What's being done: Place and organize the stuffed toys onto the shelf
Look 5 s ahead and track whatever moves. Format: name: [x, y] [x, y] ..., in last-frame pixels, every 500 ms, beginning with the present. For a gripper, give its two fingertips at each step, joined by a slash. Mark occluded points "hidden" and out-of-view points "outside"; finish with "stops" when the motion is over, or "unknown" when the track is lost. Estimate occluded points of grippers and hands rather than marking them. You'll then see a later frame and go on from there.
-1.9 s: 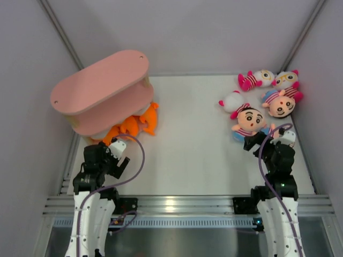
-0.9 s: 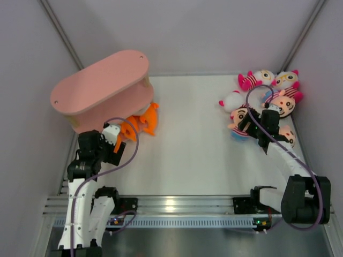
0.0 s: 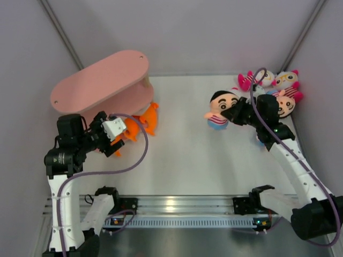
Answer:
boy doll in blue shorts: [221, 109] [185, 114] [182, 111] [179, 110] [178, 84] [95, 59] [71, 73] [63, 79] [60, 82] stops
robot's left gripper: [111, 125]/[122, 142] [132, 115]/[136, 133] [166, 122]/[161, 143] [173, 118]/[170, 127] [172, 95]/[172, 96] [96, 59]/[97, 60] [81, 88]/[81, 88] [71, 93]/[71, 93] [65, 81]/[89, 95] [81, 65]/[104, 76] [101, 68]/[121, 82]
robot's right gripper: [222, 113]/[223, 113] [186, 118]/[187, 118] [182, 115]/[183, 115] [178, 114]/[178, 115] [187, 101]/[194, 106] [212, 95]/[221, 97] [211, 103]/[221, 105] [216, 106]/[226, 108] [248, 111]/[261, 123] [284, 130]/[292, 148] [282, 138]/[285, 143]

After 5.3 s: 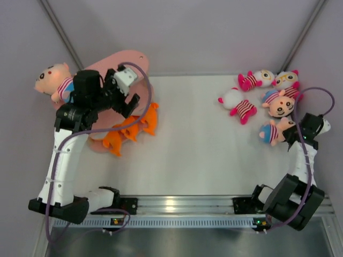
boy doll in blue shorts: [278, 131] [224, 110] [161, 111] [150, 116] [147, 116] [154, 95] [112, 61] [100, 61] [98, 65] stops
robot's left gripper: [124, 89]/[139, 104] [139, 114]/[145, 137] [136, 123]/[139, 145] [143, 121]/[144, 144] [144, 126]/[144, 133] [144, 104]/[144, 104] [115, 63]/[115, 63] [100, 68]/[100, 69] [102, 73]/[105, 77] [96, 67]/[112, 83] [95, 68]/[113, 85]
robot's right gripper: [287, 133]/[288, 134] [225, 87]/[227, 88] [164, 110]/[165, 110] [155, 111]/[156, 111] [150, 113]/[151, 113] [160, 96]/[171, 96] [199, 88]/[210, 90] [199, 91]/[210, 92] [203, 93]/[215, 94] [245, 93]/[258, 102] [274, 104]/[284, 117]

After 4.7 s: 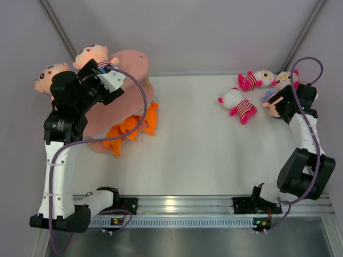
boy doll in blue shorts: [279, 104] [279, 103] [278, 99] [280, 61] [188, 119] [165, 145] [165, 143] [165, 126] [160, 62] [125, 50] [122, 52]
robot's left gripper: [98, 67]/[114, 84] [91, 70]/[110, 86] [92, 73]/[110, 88] [98, 68]/[117, 83] [125, 108]/[135, 125] [150, 140]/[145, 163] [154, 143]/[149, 160] [157, 136]/[157, 136] [160, 70]/[160, 70] [125, 53]/[125, 53] [122, 61]/[122, 61]
robot's right gripper: [268, 100]/[279, 113] [277, 104]/[287, 116] [281, 106]/[281, 106] [285, 70]/[286, 70] [195, 119]/[195, 118] [172, 142]/[172, 141] [170, 140]/[170, 139] [174, 127]/[180, 122] [225, 103]/[235, 105] [224, 105]/[235, 107] [224, 107]/[235, 109]

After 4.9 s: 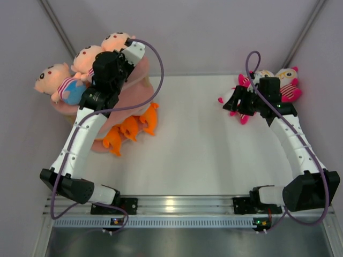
pink and white panda plush: [237, 105] [237, 105] [237, 105] [237, 105] [236, 101] [228, 87] [212, 74] [181, 83] [173, 87] [171, 88] [165, 91]
robot's left gripper: [122, 60]/[122, 60] [124, 63]/[125, 63] [113, 60]/[130, 70] [105, 71]/[123, 83] [110, 81]/[127, 93] [116, 84]/[131, 97] [130, 101]/[141, 118] [138, 100]/[146, 122] [150, 98]/[155, 119] [151, 93]/[155, 113] [156, 101]/[157, 105]
robot's right gripper: [224, 107]/[235, 109] [224, 107]/[235, 109] [229, 108]/[243, 112] [231, 100]/[246, 95] [226, 102]/[238, 92] [233, 99]/[233, 98] [215, 72]/[216, 72] [186, 79]/[186, 79] [178, 82]/[178, 82] [176, 83]/[176, 83] [169, 86]/[168, 86]

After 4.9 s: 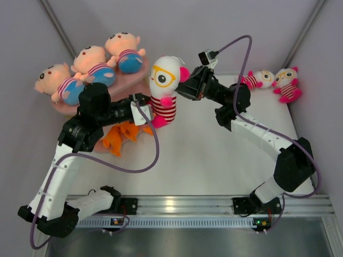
pink and white panda plush: [166, 90] [160, 98] [152, 108] [144, 109] [136, 102] [134, 94] [135, 89] [135, 87] stops
robot's left gripper: [155, 98]/[157, 108] [147, 107]/[147, 108] [129, 122]/[129, 122] [121, 119]/[121, 120] [118, 119]/[118, 119] [126, 111]/[126, 111] [127, 106]/[127, 106] [123, 103]/[132, 105] [120, 105]/[134, 111] [129, 118]/[141, 127] [133, 117]/[144, 127]
robot's right gripper: [169, 86]/[169, 86] [168, 84]/[167, 86] [195, 88]/[206, 87] [196, 92]/[208, 91] [199, 93]/[211, 92] [201, 95]/[214, 94] [204, 95]/[216, 94] [207, 96]/[221, 95] [235, 87]/[251, 89] [251, 80]/[263, 85] [255, 78]/[264, 89]

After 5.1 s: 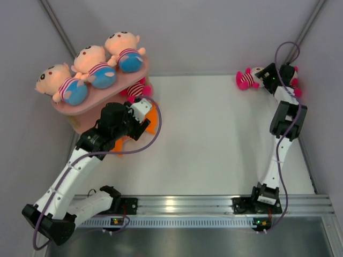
pink and white panda plush: [254, 78] [246, 86] [191, 105] [156, 127] [148, 134] [136, 130] [108, 123] [110, 115] [114, 107] [113, 102] [113, 99]
robot's left gripper: [133, 117]/[144, 127] [137, 118]/[145, 126] [140, 125]/[148, 146] [142, 138]/[149, 160] [145, 148]/[145, 148] [124, 141]/[124, 141] [100, 136]/[101, 137] [114, 125]/[115, 126] [112, 116]/[113, 117] [110, 111]/[110, 111] [112, 109]/[113, 110]
robot's right gripper: [254, 76]/[263, 86] [252, 85]/[252, 86] [198, 92]/[198, 92] [157, 123]/[158, 123] [152, 128]/[152, 128] [149, 126]/[156, 123] [161, 123]/[169, 120] [168, 122]/[176, 119] [176, 120]/[184, 117] [180, 120]/[188, 116] [181, 119]/[190, 116]

